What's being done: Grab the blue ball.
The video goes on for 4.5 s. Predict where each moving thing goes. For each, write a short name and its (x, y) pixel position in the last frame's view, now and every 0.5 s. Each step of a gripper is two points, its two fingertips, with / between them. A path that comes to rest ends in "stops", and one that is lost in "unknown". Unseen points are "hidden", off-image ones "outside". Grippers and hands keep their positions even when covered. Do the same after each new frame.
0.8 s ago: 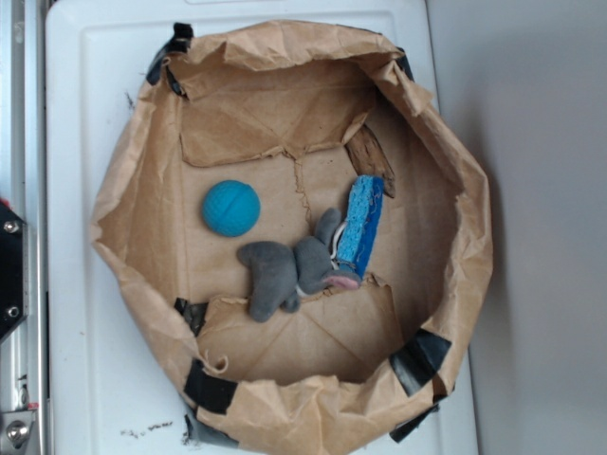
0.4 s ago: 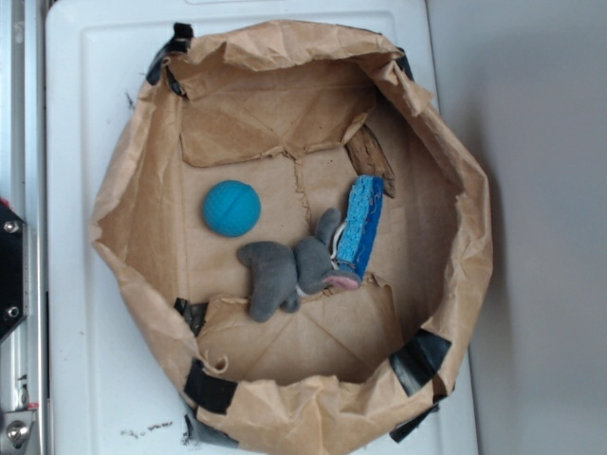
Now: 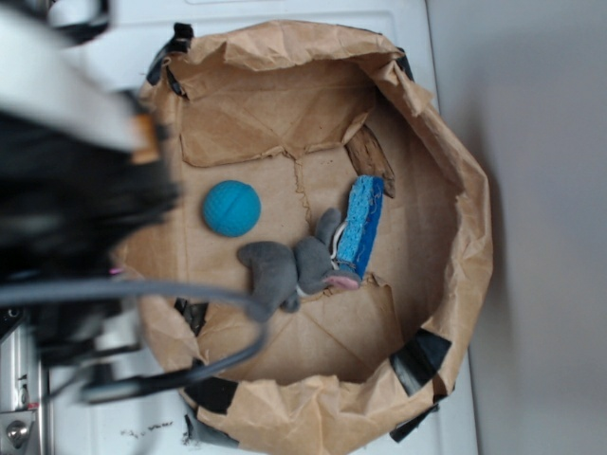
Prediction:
blue ball: (230, 209) (230, 209) (230, 209) (230, 209) (230, 209) (230, 209) (230, 209) (245, 213) (249, 210) (257, 159)
black robot gripper: (119, 275)/(163, 194) (225, 232)/(260, 156) (288, 206)/(318, 132) (258, 241)/(306, 176) (237, 249)/(288, 191) (213, 240)/(265, 182) (221, 240)/(269, 184) (229, 235)/(266, 192) (232, 231)/(267, 190) (238, 181)/(276, 136)

